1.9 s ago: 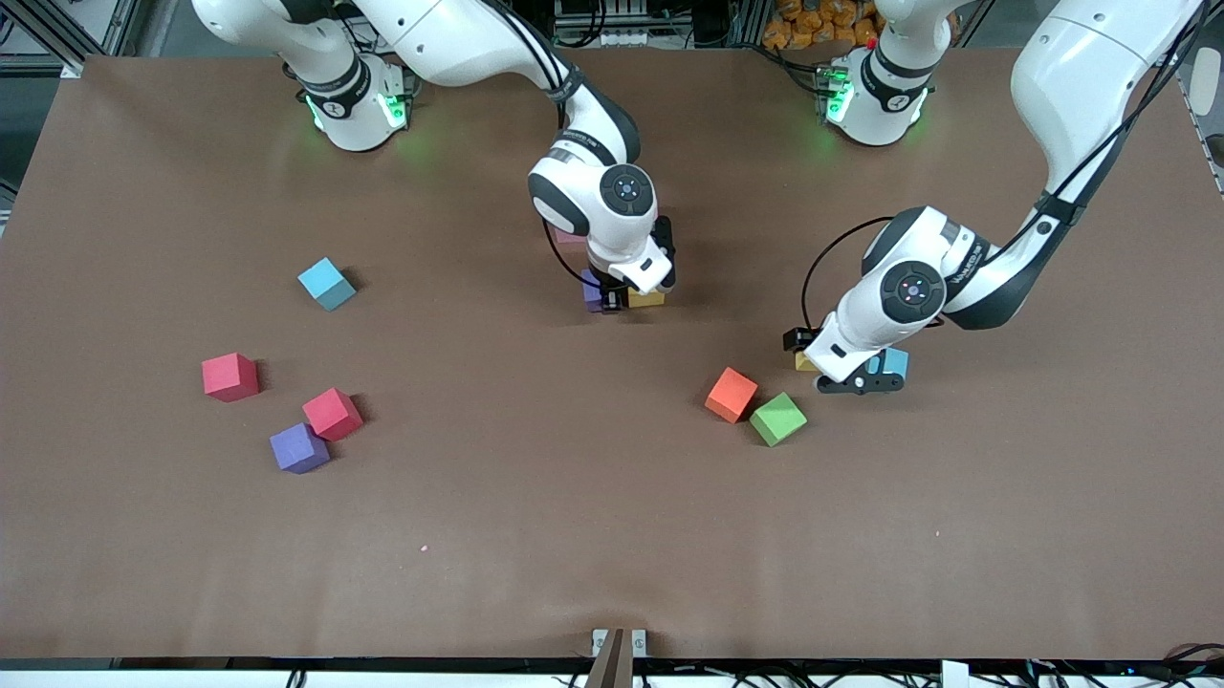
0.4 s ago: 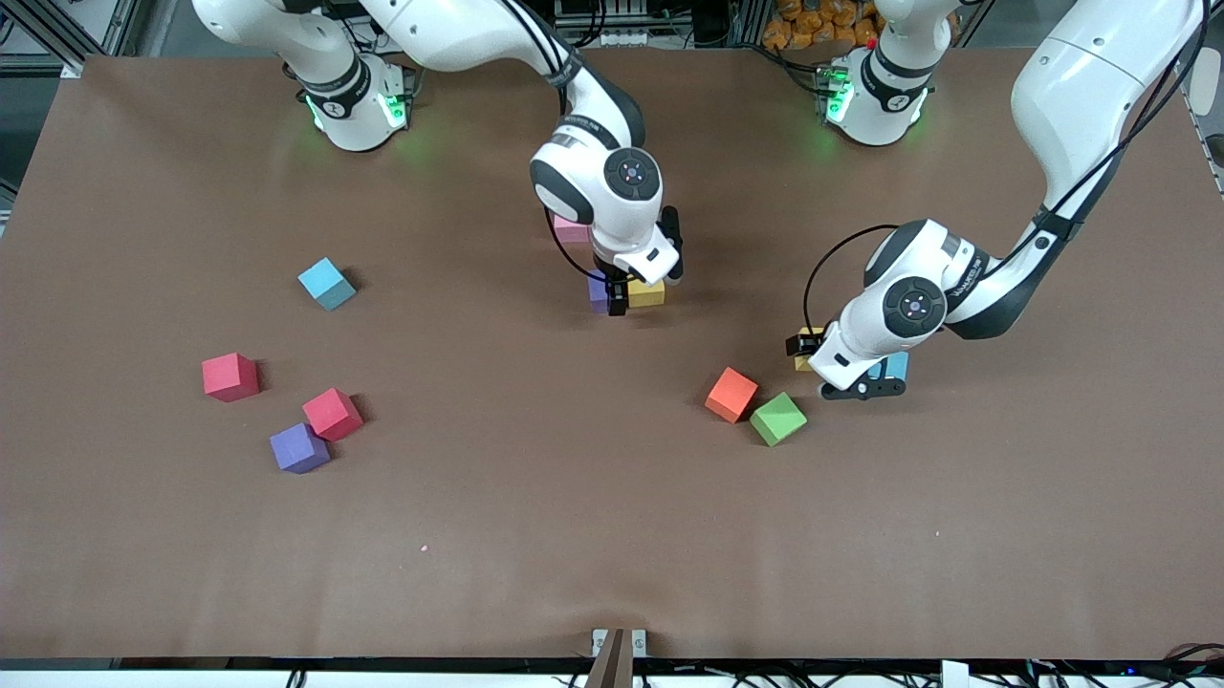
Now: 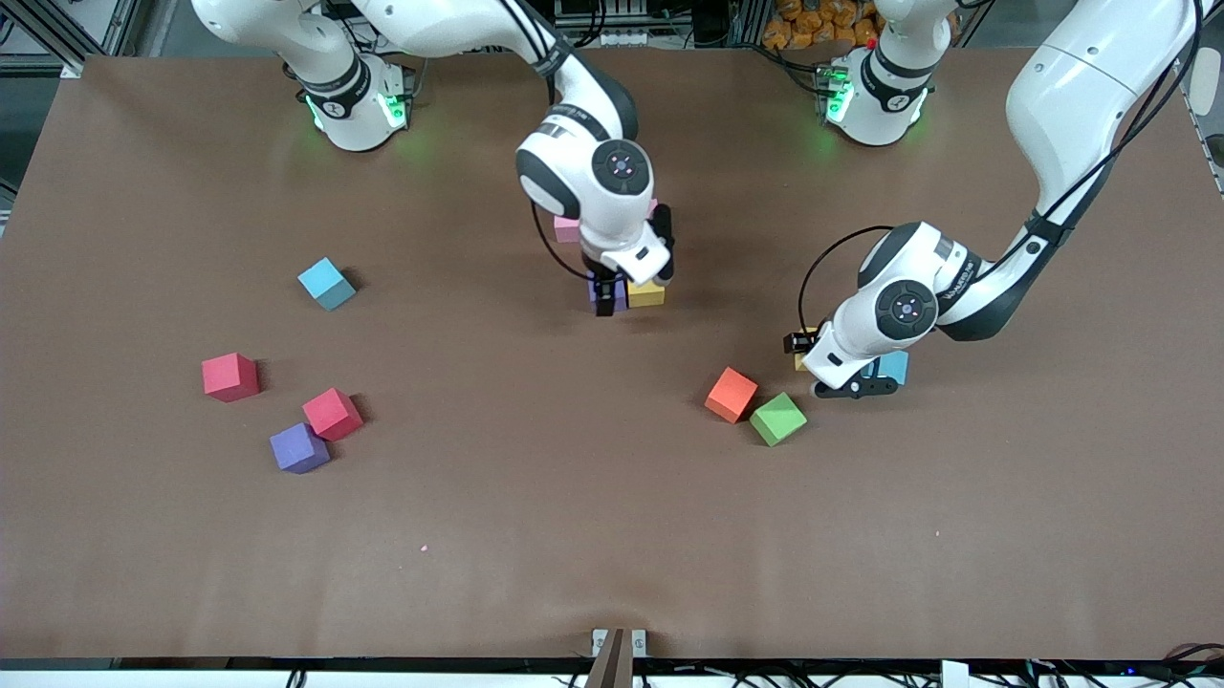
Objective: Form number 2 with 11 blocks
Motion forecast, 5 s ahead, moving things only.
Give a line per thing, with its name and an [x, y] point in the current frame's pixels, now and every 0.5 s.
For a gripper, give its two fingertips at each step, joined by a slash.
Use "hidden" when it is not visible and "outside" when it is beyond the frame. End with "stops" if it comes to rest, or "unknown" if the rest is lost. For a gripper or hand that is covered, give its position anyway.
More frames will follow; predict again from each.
yellow block: [813, 350] hidden hidden [616, 293] [577, 285] stops
red block: [333, 413] [333, 413] [333, 413] [333, 413] [333, 413] [334, 414] [335, 416] [336, 418] [338, 423] [356, 427] [388, 418]
robot's left gripper: [797, 350]/[838, 347] [775, 350]/[802, 341] [683, 323]/[706, 306] [604, 291]/[619, 267] [572, 291]/[578, 264] [556, 299]/[555, 272] [558, 304]/[556, 277] [560, 303]/[558, 276] stops
robot's right gripper: [599, 308]/[598, 262] [490, 384]/[508, 335] [353, 426]/[389, 384] [325, 414]/[372, 386] [301, 415]/[349, 389] [289, 414]/[336, 388] [302, 418]/[347, 391] [308, 421]/[353, 394] [318, 425]/[346, 409] [336, 431]/[365, 416] [374, 419]/[403, 409]

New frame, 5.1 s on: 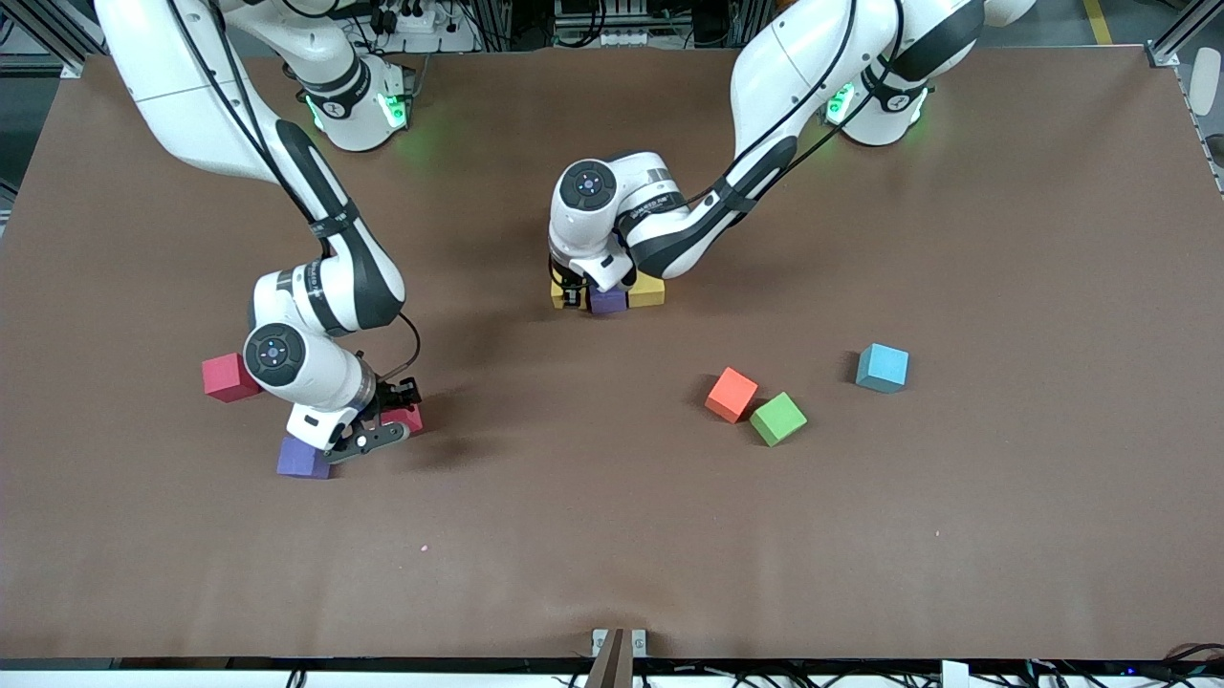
red block: [398, 415] [410, 411] [420, 408] [426, 407] [432, 405] [461, 386] [490, 367] [527, 344] [568, 319] stops
robot's left gripper: [568, 300]/[567, 274] [572, 298]/[571, 273] [573, 298]/[572, 273] [577, 301]/[577, 269] [577, 307]/[576, 262] [573, 310]/[573, 264] [611, 332]/[622, 283] [671, 374]/[692, 327] [706, 394]/[734, 351] [714, 401]/[746, 361] [722, 411]/[753, 371]
robot's right gripper: [380, 416]/[408, 407] [391, 412]/[420, 403] [397, 410]/[426, 401] [404, 407]/[433, 399] [414, 403]/[442, 396] [448, 388]/[476, 380] [464, 372]/[493, 365] [518, 334]/[548, 330] [551, 315]/[580, 314] stops

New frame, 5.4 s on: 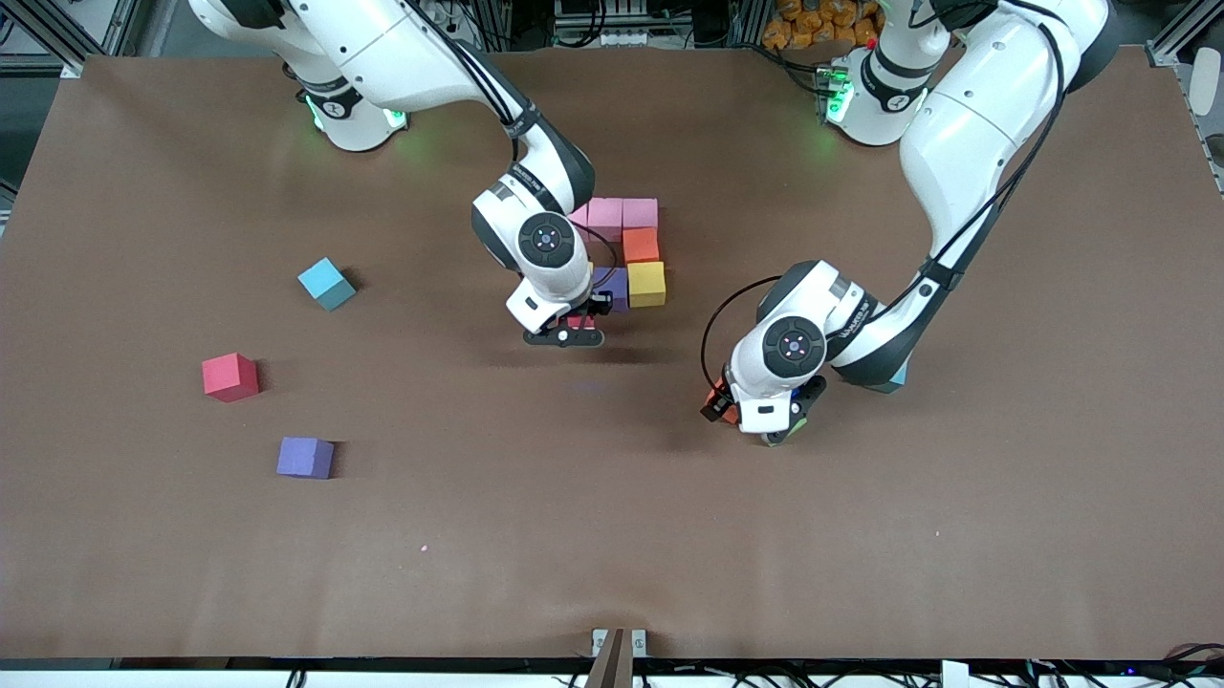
purple block: [304, 457] [304, 457] [304, 457] [304, 457] [305, 457] [306, 457] [307, 457] [308, 458] [309, 459] [314, 456] [334, 445]
orange block: [729, 399] [699, 397] [670, 394] [641, 389] [616, 372] [590, 356] [580, 348] stops
robot's left gripper: [714, 406]/[746, 368] [717, 408]/[742, 377] [686, 405]/[711, 384] [617, 389]/[647, 375] [568, 370]/[600, 362] [563, 357]/[595, 352] [560, 343]/[594, 340] stops
robot's right gripper: [561, 314]/[589, 314] [551, 313]/[598, 314] [536, 326]/[587, 328] [440, 378]/[491, 388] [327, 437]/[378, 444] [272, 465]/[324, 467] [265, 467]/[316, 467] [274, 464]/[324, 464] [286, 461]/[326, 461] [302, 462]/[331, 462] [328, 447]/[356, 448]

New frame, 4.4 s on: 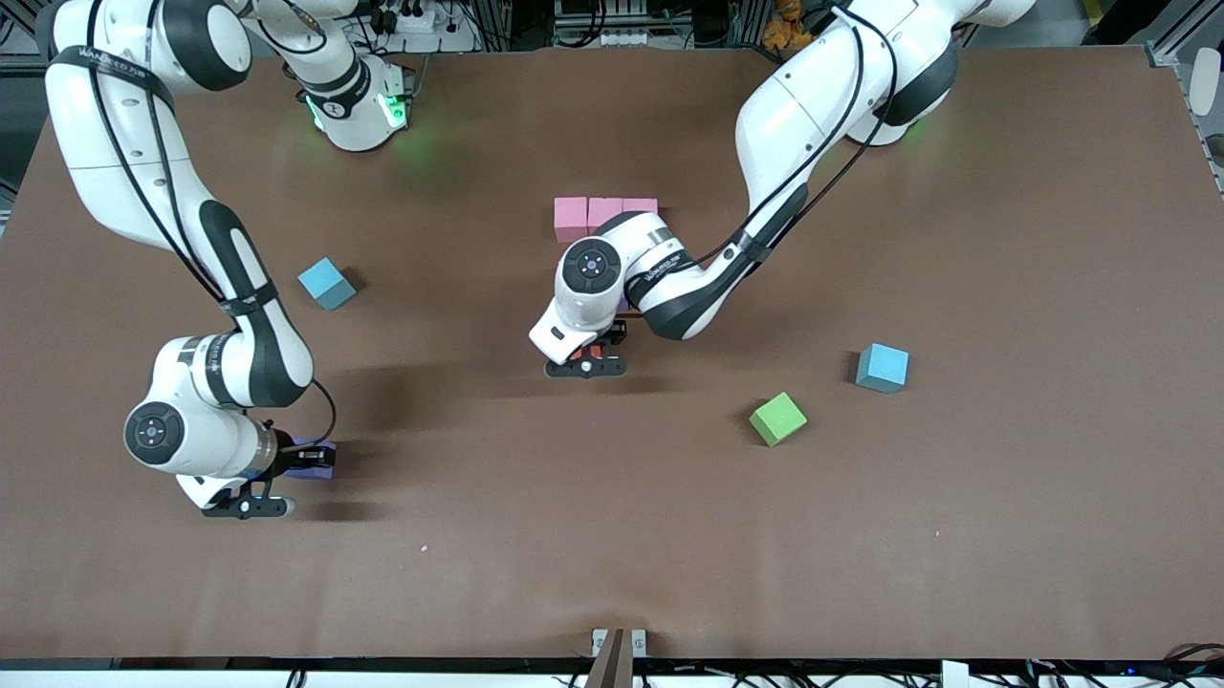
purple block: [310, 459] [330, 448] [350, 437] [379, 425] [437, 400] [521, 381] [586, 361] [616, 342] stops
robot's left gripper: [562, 346]/[596, 345] [558, 341]/[593, 341] [552, 344]/[601, 343] [580, 375]/[634, 368] [705, 402]/[758, 383] [751, 425]/[800, 402] [754, 428]/[800, 407] [759, 429]/[805, 407] [762, 429]/[808, 406] [761, 420]/[802, 401] [765, 419]/[793, 403]
robot's right gripper: [297, 462]/[327, 461] [321, 453]/[349, 453] [343, 434]/[372, 435] [361, 429]/[391, 431] [422, 399]/[451, 409] [495, 374]/[519, 393] [580, 347]/[601, 370] [606, 325]/[622, 351] [617, 327]/[627, 354] [621, 329]/[627, 356] [613, 336]/[617, 363]

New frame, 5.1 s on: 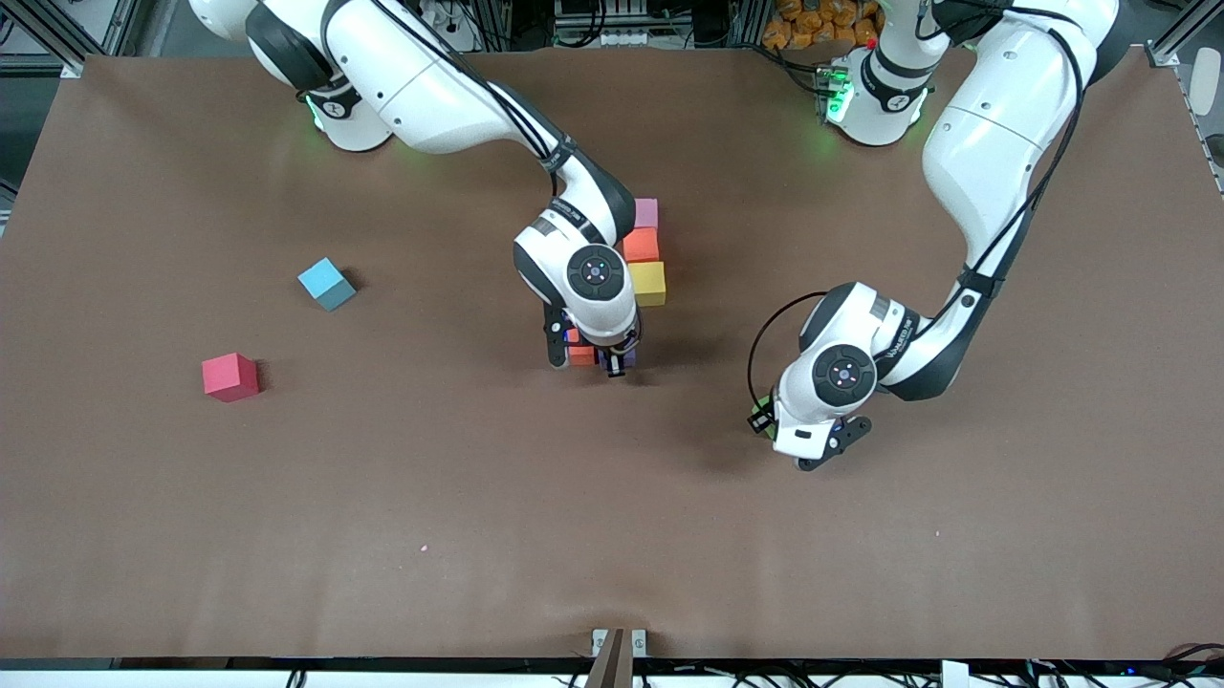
green block: [777, 415] [751, 405] [728, 393] [700, 376] [689, 368] [683, 365] [669, 358] [655, 350] stops
robot's left gripper: [763, 419]/[790, 401] [736, 412]/[755, 385] [714, 403]/[725, 373] [691, 387]/[694, 356] [683, 382]/[682, 351] [674, 379]/[672, 348] [663, 374]/[661, 344] [650, 366]/[647, 336] [645, 362]/[642, 332] stops
robot's right gripper: [612, 336]/[616, 363] [608, 337]/[612, 364] [607, 336]/[610, 363] [608, 335]/[611, 362] [607, 331]/[610, 362] [606, 321]/[610, 368] [604, 317]/[609, 365] [566, 342]/[573, 393] [488, 387]/[506, 438] [401, 414]/[435, 458] [337, 391]/[391, 417]

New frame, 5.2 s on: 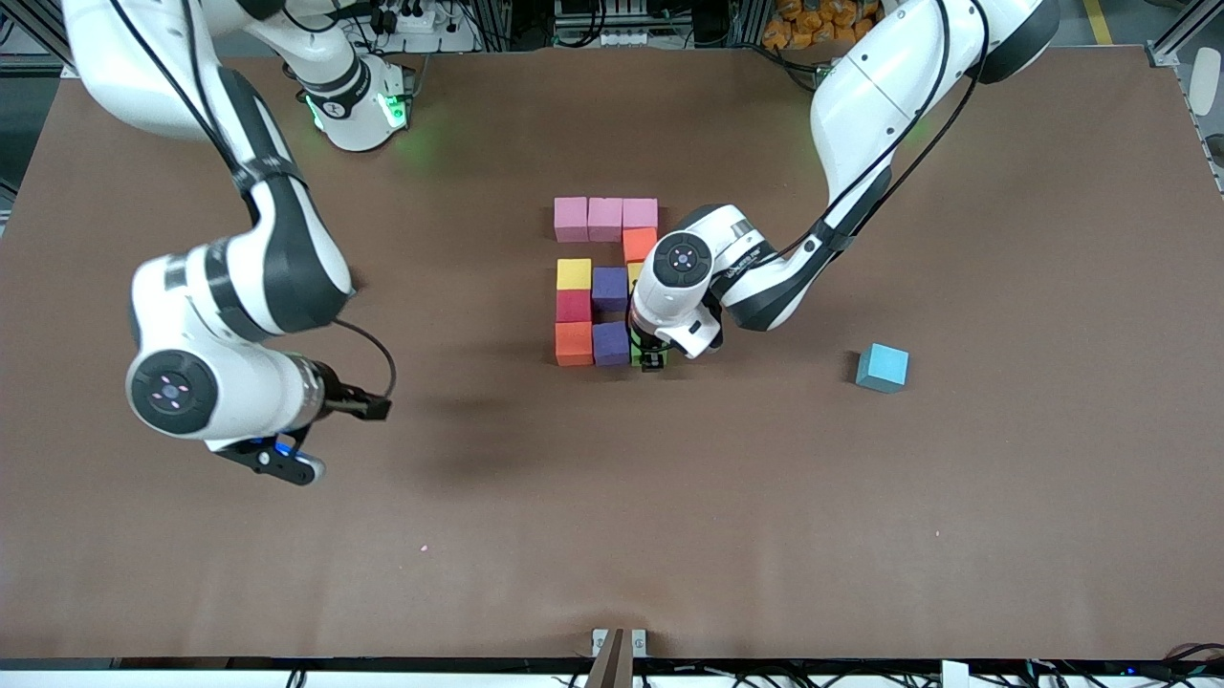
robot's left gripper: [645, 361]/[641, 325] [650, 373]/[645, 324] [687, 385]/[691, 329] [780, 391]/[809, 337] [875, 374]/[929, 336] [928, 361]/[994, 335] [987, 322]/[1064, 302] [1001, 290]/[1079, 276] [1003, 256]/[1083, 245] stops
robot's right gripper: [320, 379]/[378, 400] [278, 332]/[342, 336] [218, 302]/[283, 291] [159, 295]/[227, 285] [108, 271]/[185, 263] [96, 256]/[174, 248] [95, 255]/[173, 248] [95, 253]/[173, 247] [95, 252]/[173, 245] stops

